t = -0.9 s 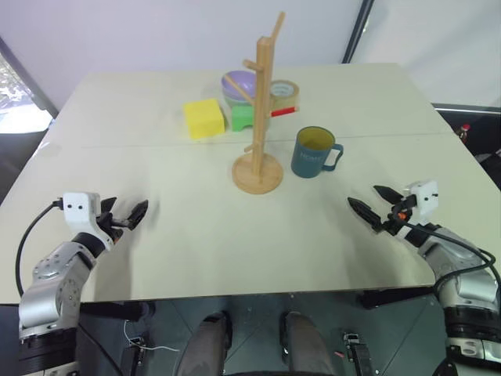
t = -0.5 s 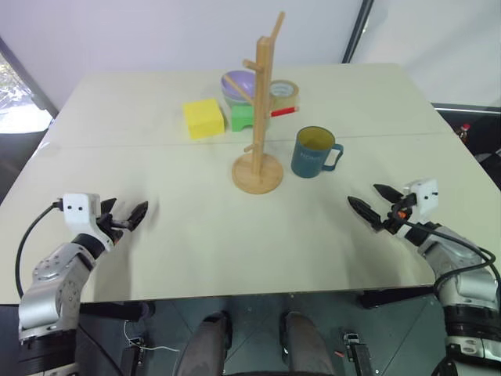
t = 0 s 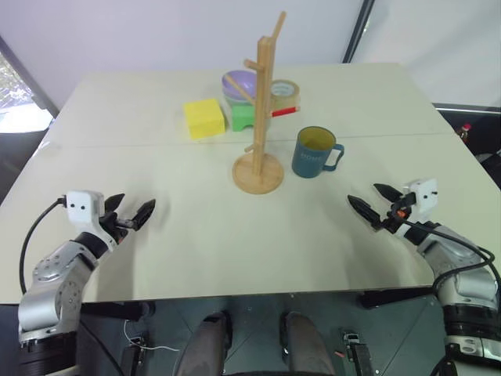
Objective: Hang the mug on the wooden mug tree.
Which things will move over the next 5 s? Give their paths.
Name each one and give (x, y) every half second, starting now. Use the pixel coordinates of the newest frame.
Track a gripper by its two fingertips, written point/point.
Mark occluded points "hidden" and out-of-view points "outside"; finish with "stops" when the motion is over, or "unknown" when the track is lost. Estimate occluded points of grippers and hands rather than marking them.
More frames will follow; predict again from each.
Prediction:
teal mug with yellow interior: (315, 152) (315, 152) (315, 152) (315, 152) (315, 152) (308, 159) (292, 146) (284, 140) (275, 141) stops
left gripper: (124, 193)/(155, 199) (204, 190)/(227, 213) (231, 193)/(252, 222) (231, 193)/(253, 221) (230, 191)/(252, 219) (217, 182)/(240, 208) (187, 160)/(213, 181) (187, 162)/(213, 183) (187, 163)/(213, 183) (175, 167)/(202, 183) (159, 175)/(185, 186)
right gripper: (348, 195)/(373, 184) (340, 190)/(367, 182) (331, 172)/(364, 167) (329, 164)/(361, 160) (330, 160)/(341, 157) (325, 154)/(330, 151) (311, 127)/(315, 120) (301, 121)/(304, 114) (289, 125)/(294, 109) (314, 126)/(330, 106) (336, 138)/(359, 121)

